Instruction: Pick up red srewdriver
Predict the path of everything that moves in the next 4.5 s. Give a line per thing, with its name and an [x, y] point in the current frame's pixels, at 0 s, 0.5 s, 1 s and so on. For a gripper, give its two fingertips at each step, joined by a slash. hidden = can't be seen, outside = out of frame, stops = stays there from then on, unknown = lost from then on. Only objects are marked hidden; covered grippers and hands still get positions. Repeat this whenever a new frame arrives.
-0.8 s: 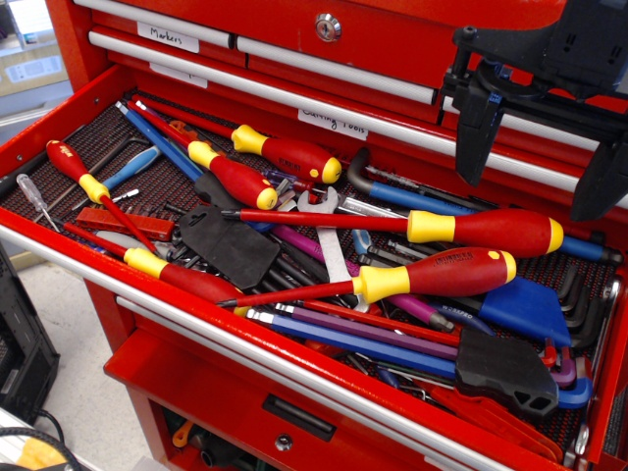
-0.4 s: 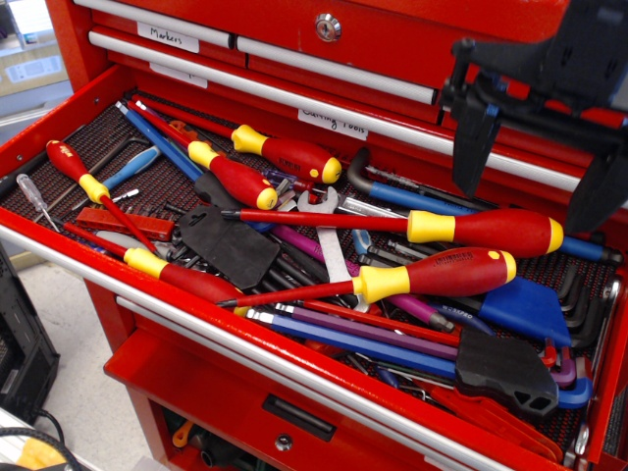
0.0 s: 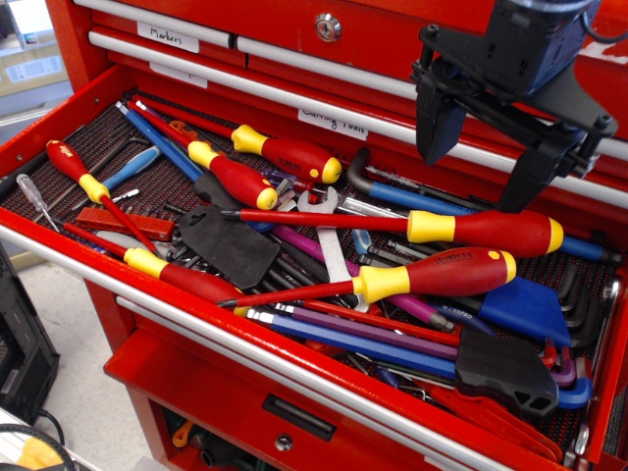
large red and yellow screwdriver: [436, 228] [436, 228] [436, 228] [436, 228] [436, 228] [434, 241] [433, 255] [432, 268] [423, 192] [404, 130]
red and yellow Wiha screwdriver: [407, 279] [407, 279] [408, 280] [409, 282] [410, 284] [418, 296] [427, 307] [435, 319] [437, 324] [437, 325]
black robot gripper: [429, 164]/[506, 212] [423, 156]/[476, 207] [420, 163]/[456, 214] [421, 192]/[454, 237] [423, 222]/[452, 261] [427, 239]/[454, 273] [431, 256]/[457, 285] [435, 273]/[459, 297] [413, 188]/[434, 210] [382, 114]/[399, 136]

